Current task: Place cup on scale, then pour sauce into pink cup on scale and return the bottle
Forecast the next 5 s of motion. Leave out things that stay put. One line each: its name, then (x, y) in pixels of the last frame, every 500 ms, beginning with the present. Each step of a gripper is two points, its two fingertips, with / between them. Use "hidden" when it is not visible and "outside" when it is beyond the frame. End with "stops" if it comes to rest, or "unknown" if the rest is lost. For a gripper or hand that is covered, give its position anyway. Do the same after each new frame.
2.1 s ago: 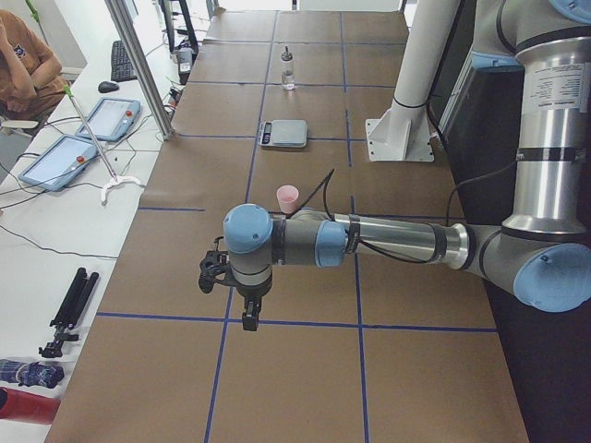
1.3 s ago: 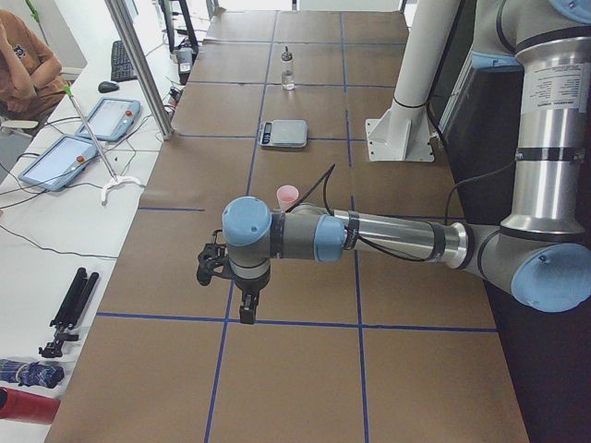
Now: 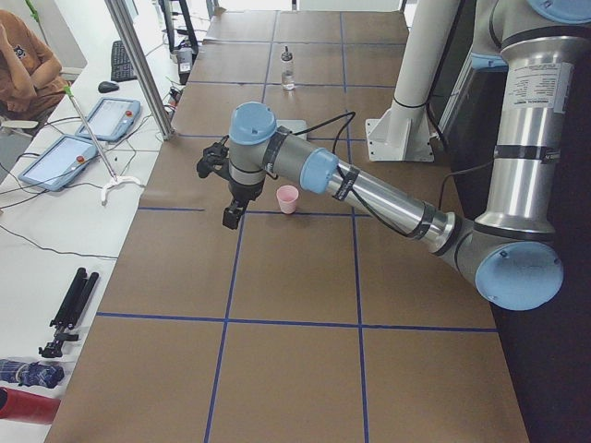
robot's left gripper: (234, 226)/(251, 201) (254, 197)/(267, 173) (277, 183)/(280, 160) (286, 189)/(285, 168) (281, 203)/(280, 183) (285, 209)/(284, 189) (285, 213)/(285, 193) (289, 214)/(288, 195) (289, 215)/(289, 196) (288, 214)/(288, 198) (289, 209)/(289, 204)

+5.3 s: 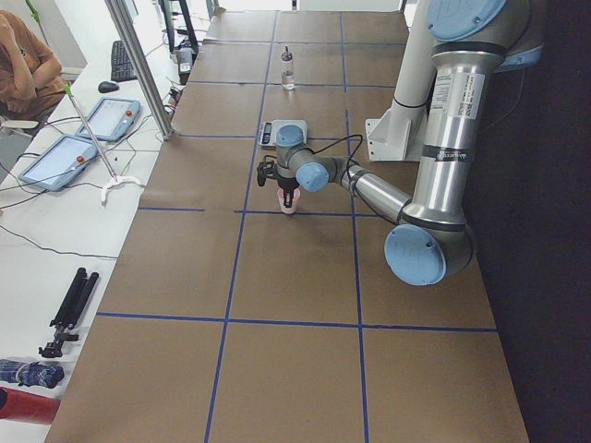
pink cup: (288, 199) (293, 183) (292, 159) (287, 129) (283, 103) (285, 108) (286, 112) (287, 115) (287, 119) stops
robot's left gripper: (289, 207)/(289, 207) (294, 196)/(294, 196) (293, 160)/(293, 159) (293, 124)/(292, 124) (289, 110)/(289, 109) (291, 114)/(291, 114) (292, 117)/(291, 117) (292, 122)/(292, 121) (292, 124)/(291, 123) (292, 126)/(291, 124) (294, 128)/(287, 114)

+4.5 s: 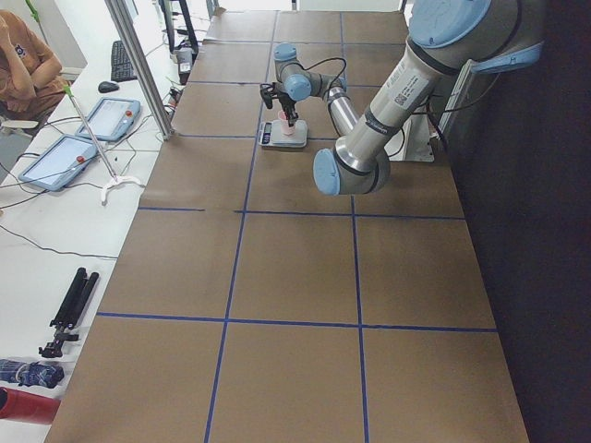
robot's left gripper: (291, 126)/(291, 125) (294, 128)/(287, 115) (299, 125)/(295, 109) (292, 131)/(292, 113) (284, 141)/(288, 123) (267, 161)/(276, 143) (246, 188)/(263, 172) (228, 205)/(246, 186) (212, 228)/(232, 209) (213, 255)/(232, 234) (214, 258)/(232, 236)
robot's right gripper: (297, 7)/(296, 1) (298, 7)/(296, 1) (299, 4)/outside (306, 6)/(308, 0) (313, 20)/(315, 14) (318, 44)/(320, 36) (324, 55)/(324, 46) (323, 60)/(321, 52) (321, 62)/(319, 52) (319, 66)/(317, 56) (318, 70)/(316, 61)

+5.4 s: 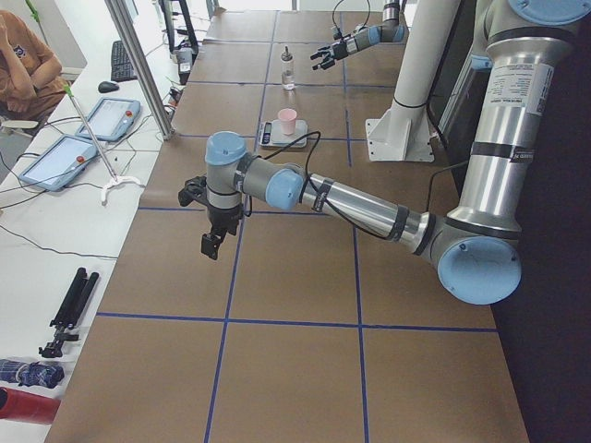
robot's right gripper: (316, 72)/(314, 62) (308, 74)/(307, 63) (303, 75)/(303, 64) (300, 77)/(300, 65) (298, 77)/(298, 66) (294, 78)/(294, 66) (291, 79)/(292, 67) (288, 81)/(290, 69) (288, 80)/(289, 69) (286, 79)/(287, 71) (286, 75)/(285, 67)

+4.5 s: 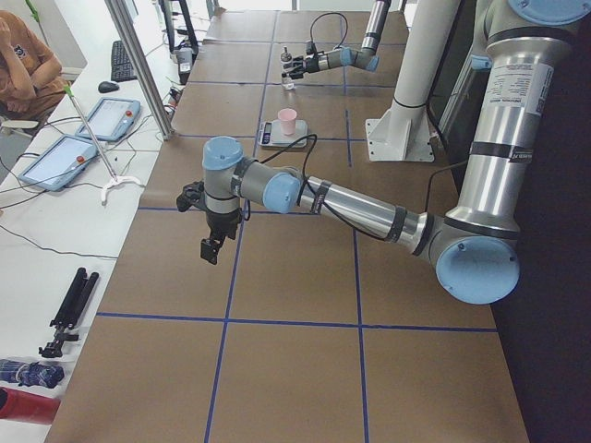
clear glass sauce bottle: (287, 70) (286, 64) (282, 57) (275, 47) (272, 43) (269, 39) (269, 42) (271, 49) (273, 62) (275, 71) (278, 77)
robot's left gripper: (214, 262)/(231, 240) (214, 263)/(232, 241) (216, 266)/(233, 243) (221, 273)/(238, 250) (223, 285)/(241, 260) (230, 302)/(248, 276) (240, 318)/(257, 289) (242, 323)/(259, 294) (240, 322)/(257, 293) stops
robot's right gripper: (286, 79)/(287, 71) (286, 75)/(286, 67) (283, 68)/(281, 59) (276, 61)/(273, 50) (272, 52)/(268, 39) (270, 53)/(266, 39) (269, 56)/(265, 41) (271, 62)/(267, 47) (273, 74)/(270, 59) (274, 84)/(272, 69) (277, 88)/(275, 74)

